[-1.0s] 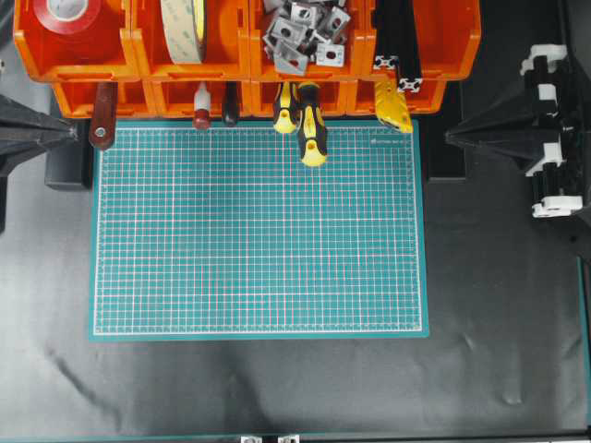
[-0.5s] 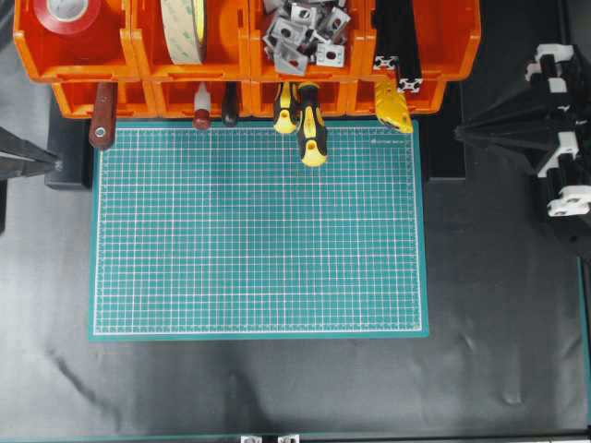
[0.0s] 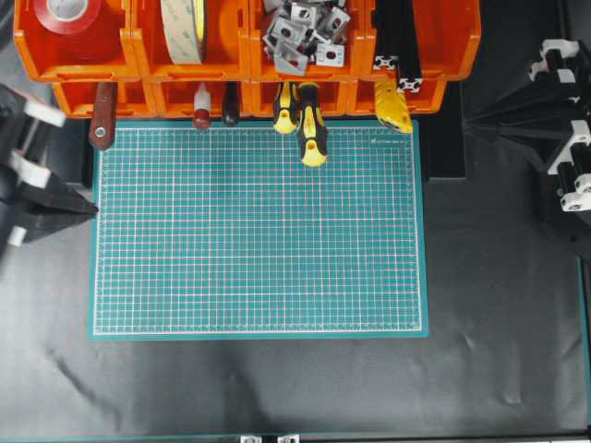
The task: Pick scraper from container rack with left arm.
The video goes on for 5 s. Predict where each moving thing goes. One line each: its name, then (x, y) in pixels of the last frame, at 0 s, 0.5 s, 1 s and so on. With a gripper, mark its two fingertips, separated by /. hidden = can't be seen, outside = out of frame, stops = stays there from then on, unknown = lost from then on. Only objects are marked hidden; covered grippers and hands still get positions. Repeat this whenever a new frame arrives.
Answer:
scraper with wooden handle: (105, 89) (105, 89) (105, 89) (105, 89) (108, 90) (105, 110) (121, 208) (209, 265) (274, 234) (279, 224) (276, 227)
robot's left gripper: (97, 205)/(94, 212) (79, 169)/(81, 176) (84, 154)/(88, 171) (101, 109)/(115, 176) (101, 108)/(110, 152) (93, 143)/(98, 167) (55, 234)/(58, 257) (194, 312)/(186, 324) (260, 252)/(252, 267) (267, 244)/(258, 258) (258, 253)/(251, 268)
robot's right gripper: (466, 123)/(465, 114) (466, 129)/(465, 120) (467, 131)/(465, 122) (477, 132)/(475, 123) (477, 135)/(475, 127) (477, 136)/(475, 127) (482, 134)/(480, 125) (494, 129)/(492, 120) stops

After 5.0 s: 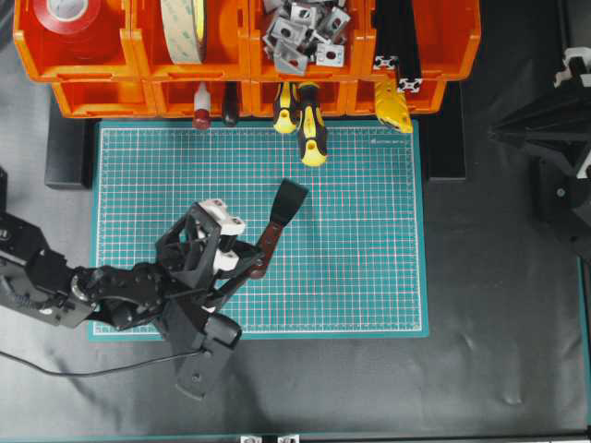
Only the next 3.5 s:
scraper with wooden handle: (277, 227) (264, 236) (253, 246) stops
robot's left gripper: (259, 252)/(252, 268) (243, 247)/(226, 304) (196, 251)/(189, 315) (149, 241)/(142, 315) (23, 141)/(9, 227) outside outside outside

